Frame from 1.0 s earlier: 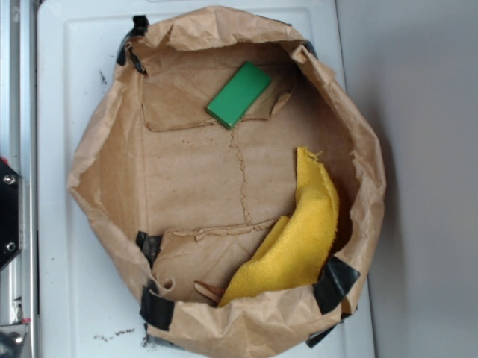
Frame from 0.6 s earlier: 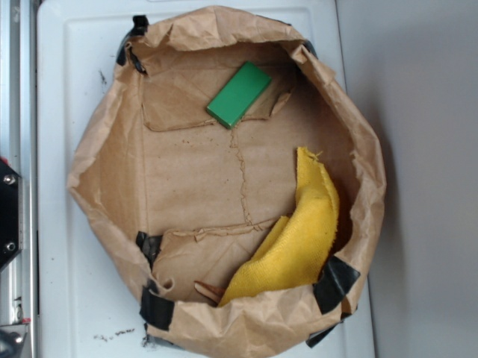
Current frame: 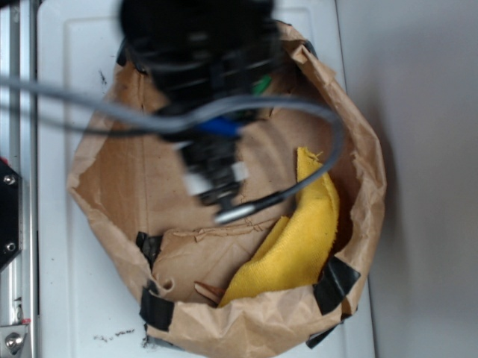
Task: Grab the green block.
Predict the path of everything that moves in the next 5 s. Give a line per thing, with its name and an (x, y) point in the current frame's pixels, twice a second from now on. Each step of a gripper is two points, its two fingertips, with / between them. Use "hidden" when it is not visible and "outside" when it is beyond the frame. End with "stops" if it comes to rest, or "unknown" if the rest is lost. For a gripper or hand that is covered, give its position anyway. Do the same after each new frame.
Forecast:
robot's right gripper: (173, 93)/(200, 180) (208, 84)/(243, 164) (225, 76)/(263, 143) (234, 79)/(270, 138) (228, 67)/(264, 125) (214, 71)/(257, 120) (218, 96)/(255, 137) (220, 103)/(241, 126) (219, 116)/(231, 130) (204, 119)/(223, 144) (204, 94)/(242, 143)

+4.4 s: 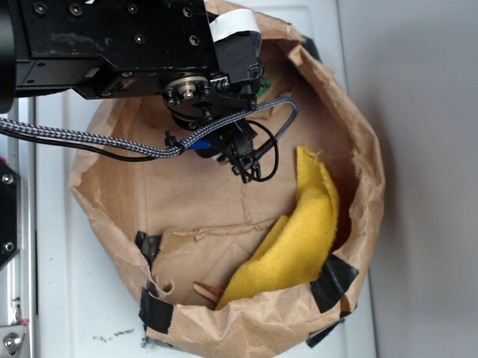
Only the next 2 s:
green block: (238, 95) (239, 95) (240, 95) (240, 95) (227, 105)
robot's right gripper: (206, 121)/(222, 141) (204, 98)/(239, 145) (214, 81)/(251, 129) (223, 78)/(257, 126) (215, 92)/(240, 130)

